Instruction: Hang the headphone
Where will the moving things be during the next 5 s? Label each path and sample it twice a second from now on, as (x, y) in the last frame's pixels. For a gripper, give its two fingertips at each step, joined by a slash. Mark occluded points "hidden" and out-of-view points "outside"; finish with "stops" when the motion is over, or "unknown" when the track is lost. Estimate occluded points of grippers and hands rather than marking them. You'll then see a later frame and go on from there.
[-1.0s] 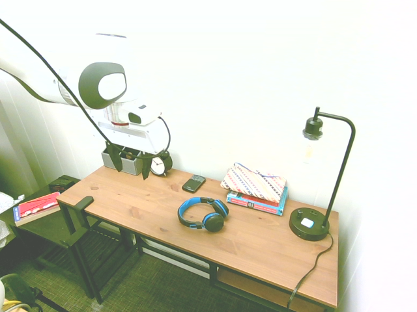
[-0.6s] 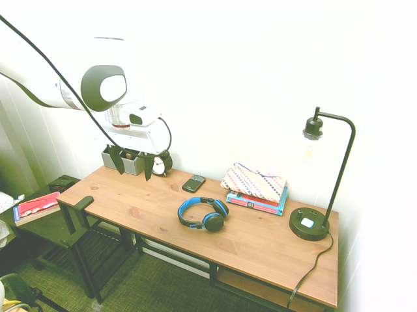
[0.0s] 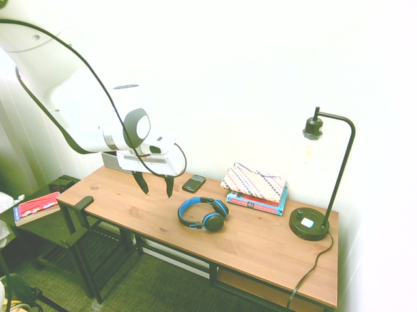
blue and black headphones: (203, 214) (203, 214) (203, 214) (203, 213) (207, 211) (195, 194) (98, 212) (82, 223) (66, 233) (54, 242) (60, 245)
gripper: (171, 196)/(150, 193) (181, 208)/(161, 204) (188, 206)/(171, 203) (188, 206)/(181, 204) (186, 207)/(186, 207) (171, 184)/(171, 184) (81, 202)/(80, 201) (8, 213)/(7, 212) (27, 229)/(26, 229) (42, 234)/(41, 234) (53, 235)/(53, 235)

